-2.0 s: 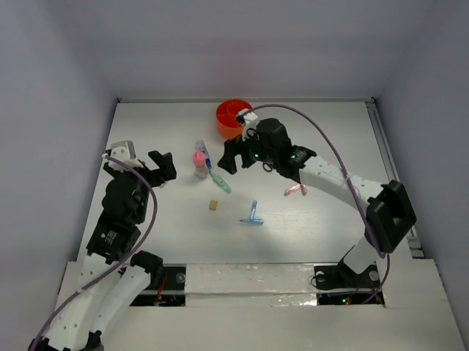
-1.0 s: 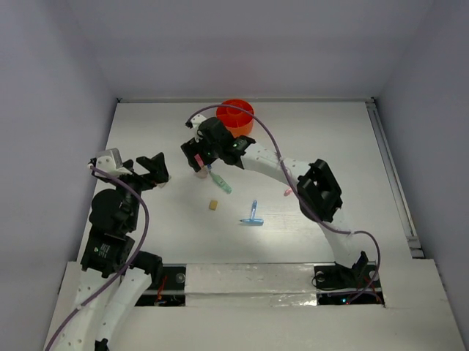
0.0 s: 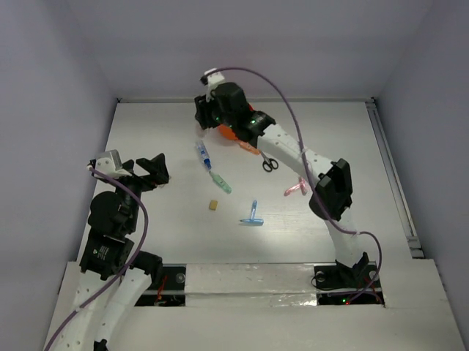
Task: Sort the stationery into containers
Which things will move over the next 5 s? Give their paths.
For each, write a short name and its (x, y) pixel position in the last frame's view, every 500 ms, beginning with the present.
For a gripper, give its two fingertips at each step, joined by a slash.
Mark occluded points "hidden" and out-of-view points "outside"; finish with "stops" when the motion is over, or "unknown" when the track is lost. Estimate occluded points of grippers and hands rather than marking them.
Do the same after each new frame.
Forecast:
pink-capped clear bottle: (202, 123) (225, 97) (235, 93) (235, 102) (235, 109) stops
blue-capped glue bottle: (203, 155) (202, 156) (202, 156) (202, 156) (202, 156) (202, 156) (202, 156) (201, 156) (201, 156) (199, 151) (208, 183)
robot's left gripper: (134, 159)/(163, 153) (140, 157)/(169, 152) (146, 156)/(175, 153) (146, 156)/(175, 153) (145, 156)/(174, 152) (141, 156)/(170, 151) (141, 156)/(168, 150) (141, 156)/(169, 150) (144, 156)/(171, 150) (165, 156)/(187, 149) (180, 158)/(200, 157)
robot's right gripper: (198, 114)/(209, 109) (232, 69)/(244, 67) (232, 85)/(243, 82) (232, 95)/(243, 92) (225, 93)/(245, 88) (212, 136)/(220, 132) (200, 168)/(213, 162) (202, 164)/(209, 160) (204, 165)/(208, 162) (208, 163)/(211, 159) (220, 192)/(221, 188)

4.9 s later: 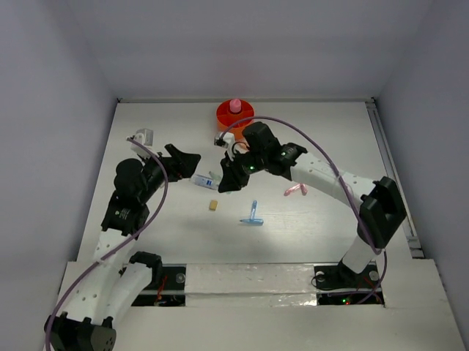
blue-capped glue bottle: (207, 183) (210, 185) (215, 181) (216, 177) (210, 165) (207, 156) (206, 156) (209, 148) (228, 114) (245, 112) (248, 116)
robot's left gripper: (180, 157)/(199, 155) (201, 169)/(215, 173) (212, 179)/(215, 181) (212, 177)/(215, 179) (201, 161)/(204, 162) (198, 157)/(200, 158) (201, 159)/(203, 160) (200, 159)/(202, 160) (174, 154)/(195, 153) (173, 163)/(198, 163) (173, 163)/(198, 163)
robot's right gripper: (218, 190)/(219, 186) (220, 190)/(220, 185) (223, 185)/(222, 181) (225, 184)/(224, 179) (237, 171)/(238, 158) (215, 161)/(214, 152) (205, 156)/(205, 151) (202, 154)/(203, 152) (229, 110)/(233, 109) (242, 106)/(250, 105) (247, 111)/(254, 109)

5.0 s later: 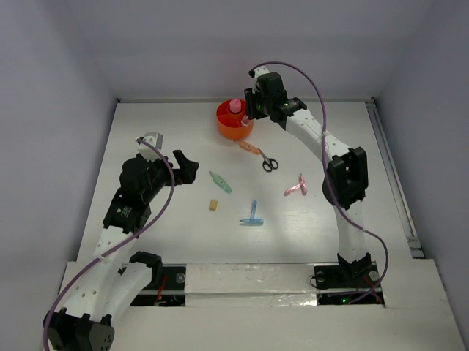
black-handled scissors: (268, 162) (268, 162) (268, 162) (268, 162) (268, 162) (271, 163) (261, 167) (237, 174) (230, 173) (226, 177) (222, 174)
robot's left gripper: (173, 163)/(198, 163) (173, 163)/(198, 163) (173, 164)/(198, 164) (173, 163)/(197, 163) (173, 162)/(198, 163) (173, 162)/(198, 164) (194, 165)/(205, 166) (216, 168)/(223, 166) (213, 166)/(219, 164) (219, 170)/(222, 169) (220, 167)/(220, 167)
robot's right gripper: (247, 111)/(254, 109) (248, 109)/(255, 107) (240, 107)/(261, 101) (271, 140)/(273, 140) (276, 165)/(283, 165) (280, 163)/(280, 163) (282, 163)/(282, 163) (246, 174)/(246, 174) (239, 172)/(239, 172) (235, 174)/(235, 174) (234, 173)/(235, 172)

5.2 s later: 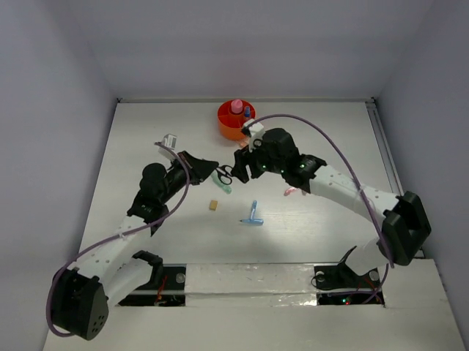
blue-capped glue bottle: (246, 119) (246, 119) (246, 119) (246, 119) (246, 119) hidden hidden hidden hidden (241, 106) (239, 105)
black-handled scissors: (221, 172) (212, 155) (217, 138) (223, 120) (238, 110) (244, 118) (244, 120) hidden hidden hidden hidden
robot's left gripper: (216, 162)/(217, 161) (205, 147)/(206, 147) (204, 146)/(204, 146) (192, 153)/(207, 150) (171, 159)/(196, 159) stops
robot's right gripper: (231, 172)/(243, 162) (223, 167)/(232, 158) (220, 158)/(220, 157) (222, 137)/(222, 137) (239, 113)/(240, 113) (246, 122)/(246, 121) (242, 124)/(243, 124) (248, 125)/(249, 124) (255, 121)/(256, 121) (254, 119)/(254, 119) (249, 119)/(261, 112)

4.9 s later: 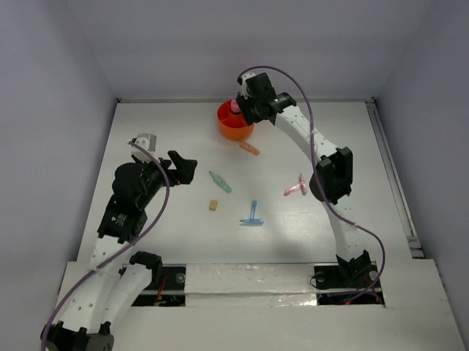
robot's left gripper: (171, 160)/(196, 161) (169, 160)/(194, 160) (160, 161)/(185, 158) (160, 160)/(185, 158) (159, 160)/(184, 158) (159, 161)/(184, 158) (158, 161)/(183, 157) (159, 161)/(183, 157) (157, 161)/(182, 157) (156, 162)/(180, 157) (155, 164)/(177, 158)
robot's right gripper: (249, 119)/(260, 113) (247, 130)/(252, 128) (209, 193)/(221, 184) (206, 209)/(218, 203) (202, 206)/(206, 204) (202, 212)/(212, 203) (212, 203)/(216, 200) (229, 114)/(234, 112) (226, 116)/(230, 113) (227, 118)/(232, 113) (228, 120)/(237, 113)

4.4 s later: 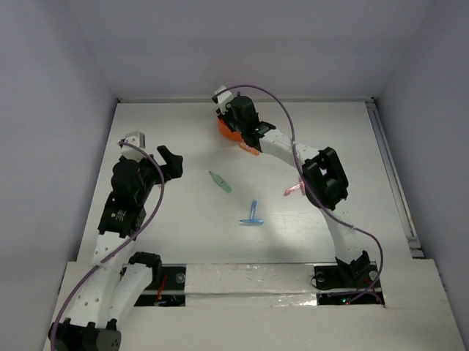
white eraser: (164, 181) (164, 181) (164, 181) (164, 181) (173, 174) hidden (233, 119) hidden hidden hidden hidden
robot's left gripper: (156, 161)/(180, 157) (155, 162)/(179, 157) (152, 175)/(173, 170) (155, 182)/(172, 179) (165, 177)/(167, 176) (218, 124)/(221, 124) (231, 113)/(234, 113) (230, 106)/(233, 106) (232, 109)/(234, 109) (228, 113)/(235, 113) (219, 112)/(231, 111)
robot's right gripper: (227, 117)/(231, 113) (226, 118)/(235, 110) (239, 119)/(251, 114) (255, 134)/(267, 128) (258, 136)/(270, 131) (269, 145)/(281, 141) (271, 146)/(283, 143) (271, 147)/(283, 144) (270, 147)/(282, 143) (269, 148)/(281, 144) (265, 151)/(274, 148)

